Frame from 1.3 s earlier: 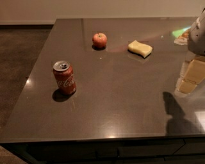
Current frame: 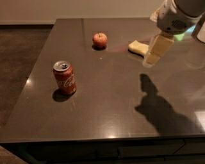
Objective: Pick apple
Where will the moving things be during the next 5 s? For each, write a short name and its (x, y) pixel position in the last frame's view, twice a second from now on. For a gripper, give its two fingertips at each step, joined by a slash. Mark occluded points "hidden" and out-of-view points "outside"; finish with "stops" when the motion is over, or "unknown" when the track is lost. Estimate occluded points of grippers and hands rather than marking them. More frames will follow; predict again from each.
robot gripper: (147, 65)/(152, 18) (130, 54)/(140, 19) (119, 50)/(131, 21) (110, 50)/(123, 25) (104, 50)/(117, 28) (100, 49)/(113, 29) (97, 49)/(109, 30) (94, 49)/(106, 31) (92, 48)/(103, 33) (95, 46)/(100, 36) (96, 44)/(100, 34)

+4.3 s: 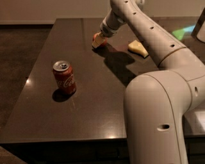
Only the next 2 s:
red apple: (100, 40) (100, 38) (100, 35) (99, 33) (97, 32)
robot gripper: (94, 47)/(100, 37) (95, 45)/(100, 35) (96, 43)/(100, 32) (96, 42)/(98, 30) (95, 43)/(96, 29)

